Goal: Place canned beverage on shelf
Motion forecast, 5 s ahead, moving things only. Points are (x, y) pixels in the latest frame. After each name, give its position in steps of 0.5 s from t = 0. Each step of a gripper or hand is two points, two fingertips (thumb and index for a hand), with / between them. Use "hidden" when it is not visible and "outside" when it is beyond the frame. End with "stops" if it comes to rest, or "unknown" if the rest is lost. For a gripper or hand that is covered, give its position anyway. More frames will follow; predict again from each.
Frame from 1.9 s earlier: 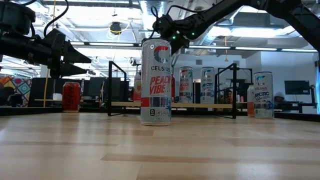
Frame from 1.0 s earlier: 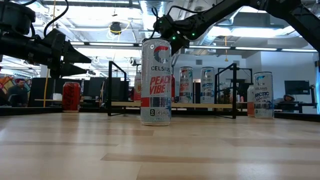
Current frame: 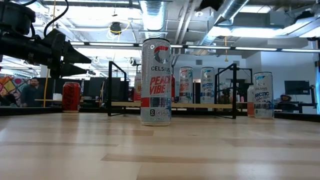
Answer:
robot's left gripper: (86, 71)/(90, 62) (86, 70)/(91, 56) (90, 46)/(90, 26) (76, 14)/outside (31, 31)/(29, 7) (33, 32)/(11, 3) (22, 38)/outside (3, 34)/(10, 21) outside/(1, 36) outside outside
robot's right gripper: (198, 13)/(198, 13) (227, 20)/(227, 21) (231, 31)/(231, 31) (230, 30)/(229, 30) (222, 32)/(221, 33) (219, 35)/(219, 36) (216, 33)/(216, 33) (217, 32)/(217, 32) stops

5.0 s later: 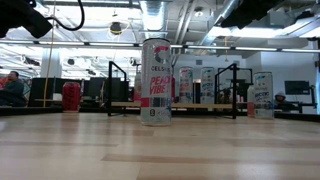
white and blue Celsius Arctic Vibe can: hidden hidden hidden (66, 67) (76, 76) (69, 81) (66, 84) stops
robot's left gripper: outside outside (38, 44)/(34, 32) (76, 56)/(61, 50) (86, 60)/(70, 52) (93, 56)/(80, 49) (72, 43)/(79, 38) (71, 46)/(88, 40) (67, 50)/(85, 47) (68, 53)/(85, 50) (66, 57)/(81, 54)
robot's right gripper: (219, 31)/(218, 31) (219, 31)/(218, 31) (216, 26)/(215, 27) (211, 37)/(210, 37) (210, 38)/(210, 39) (210, 38)/(210, 39) (211, 39)/(211, 39) (218, 39)/(217, 40) (220, 38)/(220, 39) stops

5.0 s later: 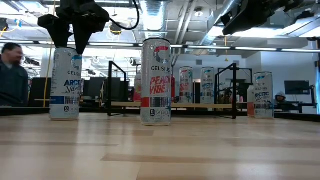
white and blue Celsius Arctic Vibe can: (66, 84) (64, 84) (73, 80) (125, 52) hidden hidden hidden hidden hidden hidden hidden
human hand: outside outside outside outside outside outside outside outside (195, 92)/(189, 91) (214, 83)/(208, 81) (234, 61)/(224, 59)
robot's left gripper: (66, 57)/(81, 54) (61, 68)/(77, 67) (67, 67)/(79, 64) (114, 40)/(123, 32) (153, 55)/(159, 51) (148, 67)/(152, 64) (146, 67)/(152, 64) (140, 61)/(145, 59) (120, 24)/(125, 20) (102, 27)/(104, 20) (88, 41)/(88, 33)
robot's right gripper: (221, 39)/(220, 39) (221, 39)/(220, 39) (221, 39)/(220, 40) (221, 39)/(220, 40) (221, 40)/(220, 41) (221, 39)/(220, 40) (220, 39)/(220, 40) (219, 39)/(218, 39) (203, 30)/(203, 30) (167, 35)/(167, 36) (148, 42)/(149, 43)

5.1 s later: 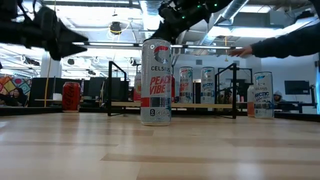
human hand: (238, 57)/(227, 54) (242, 60)/(231, 57) (284, 43)/(268, 40) (307, 48)/(298, 44) outside outside outside outside outside outside outside
robot's left gripper: (87, 47)/(88, 39) (89, 60)/(85, 52) (89, 61)/(84, 54) stops
robot's right gripper: (147, 44)/(148, 45) (151, 46)/(153, 50) (148, 54)/(150, 58) (148, 58)/(149, 62) (146, 64)/(149, 66) (152, 60)/(155, 63) (181, 56)/(187, 58) (195, 65)/(203, 65) (198, 70)/(206, 71) (199, 72)/(207, 73) (201, 73)/(210, 74)

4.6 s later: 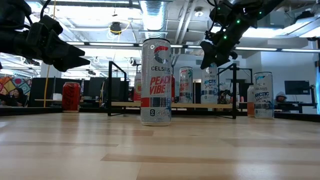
robot's right gripper: (199, 72)/(208, 73) (201, 73)/(210, 74) (202, 74)/(211, 74) (201, 74)/(212, 75) (197, 59)/(207, 60) (200, 59)/(204, 59) (209, 69)/(210, 69) (209, 71)/(209, 71) (208, 71)/(209, 71) (202, 55)/(202, 55) (201, 23)/(201, 24)

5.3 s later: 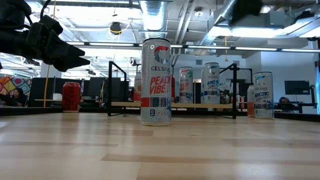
robot's right gripper: (224, 31)/(224, 31) (211, 24)/(211, 25) (245, 21)/(245, 24) outside outside outside (317, 32)/(312, 34) outside/(312, 37) (295, 40)/(281, 45) outside/(190, 8) (159, 16)/(154, 23)

